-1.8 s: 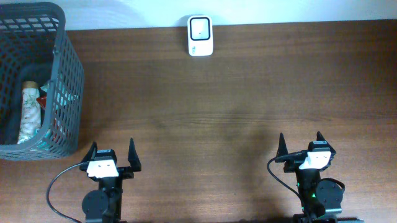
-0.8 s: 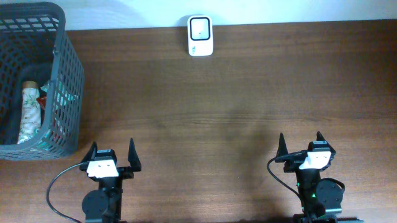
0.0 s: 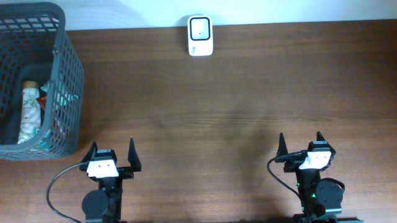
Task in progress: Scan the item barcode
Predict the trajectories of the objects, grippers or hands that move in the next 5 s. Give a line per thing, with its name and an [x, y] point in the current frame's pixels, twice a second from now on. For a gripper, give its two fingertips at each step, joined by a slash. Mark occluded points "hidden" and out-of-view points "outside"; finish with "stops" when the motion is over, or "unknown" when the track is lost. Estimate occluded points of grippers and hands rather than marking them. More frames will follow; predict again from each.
teal wipes packet: [58, 94] [58, 94] [58, 94] [58, 94] [58, 94] [58, 94] [58, 94] [58, 94] [59, 95] [60, 95] [31, 68]
left gripper: [94, 142]/[131, 138] [94, 142]/[131, 138] [94, 142]/[131, 138] [94, 142]/[131, 138] [94, 142]/[131, 138] [87, 141]/[131, 142] [46, 71]/[90, 76] outside outside [48, 84]/[55, 93] outside

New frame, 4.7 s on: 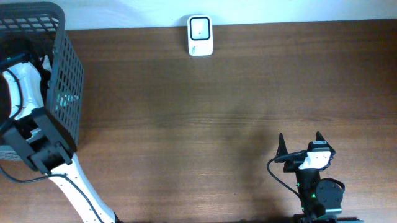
teal wipes packet: [60, 95] [12, 49] [135, 28] [184, 79] [203, 101] [206, 106] stops
red snack bar: hidden [51, 116] hidden [51, 116] [51, 116] [51, 116] [51, 116] [51, 116] [51, 116] [54, 104] [68, 46]
left gripper: [48, 84]/[55, 93] outside [131, 11]/[127, 27] [181, 72]/[190, 77] [195, 96]/[212, 96] [163, 35]/[182, 45] outside outside [37, 113]/[48, 101] [43, 100]/[50, 95] [55, 41]/[62, 36]

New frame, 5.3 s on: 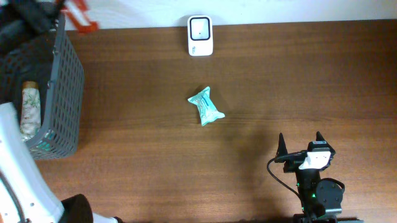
red snack bar: [77, 12] [130, 57] [182, 102] [187, 103] stops
white tube with gold cap: [30, 113] [30, 113] [30, 113] [30, 113] [30, 113] [30, 113] [29, 108] [29, 99] [80, 44] [160, 83] [168, 103]
small green and white tissue pack: [45, 139] [45, 139] [45, 139] [45, 139] [45, 139] hidden hidden [55, 139] stops
left gripper: [62, 6]/[69, 1] [120, 53]/[128, 50] [179, 99]/[187, 99] [163, 61]/[187, 58] outside [22, 100]/[41, 99] [21, 98]/[38, 95] [19, 94]/[34, 89] outside [152, 79]/[165, 76] [131, 42]/[150, 45]

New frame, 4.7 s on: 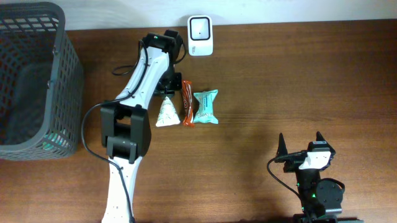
small green and white tissue pack: [55, 139] [55, 139] [55, 139] [55, 139] [53, 136] [67, 91] [66, 90] [59, 95] [46, 101] [38, 104] [38, 104]
left gripper: [161, 95]/[174, 94] [112, 6]/[133, 12] outside [30, 111]/[47, 102] [34, 127]/[50, 121] [40, 98]/[55, 83] [46, 97]/[58, 82] [41, 101]/[55, 86] [34, 94]/[51, 82] [30, 99]/[48, 92] [32, 104]/[46, 99]

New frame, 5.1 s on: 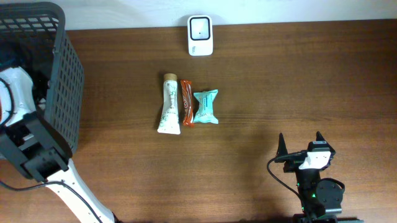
small green and white tissue pack: [38, 104] hidden [204, 33] [228, 90] [234, 105] [234, 105] [234, 105] [234, 105] [232, 106] [226, 105] [226, 104]
left gripper: [32, 104]/[45, 99] outside [198, 31]/[208, 38] [222, 85]/[237, 88] [183, 42]/[204, 44] [93, 14]/[112, 29] [57, 3]/[76, 22] stops
right gripper: [282, 133]/[319, 131] [282, 133]/[319, 131] [282, 133]/[319, 131] [282, 133]/[319, 131] [283, 130]/[320, 127] [286, 125]/[321, 114] [274, 110]/[264, 85] [225, 102]/[243, 105] [221, 106]/[241, 108] [217, 102]/[235, 104] [217, 100]/[235, 102]

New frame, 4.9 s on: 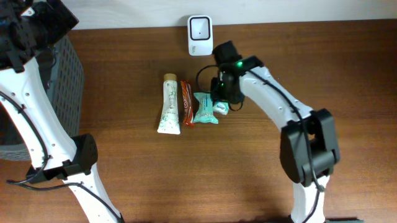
small green and white tissue pack: [221, 103] [243, 105] [246, 105] [237, 103] [234, 101] [235, 102] [230, 84] [223, 17] hidden [364, 59] hidden
right gripper: [213, 99]/[231, 101] [233, 105]/[254, 105] [225, 109]/[242, 110] [231, 105]/[238, 100] [255, 100]/[251, 92] [237, 101]/[231, 94] [230, 86]/[232, 78] [217, 26]/[220, 16] [222, 29]/[232, 25] [342, 56]/[353, 55] [361, 68]/[376, 72]

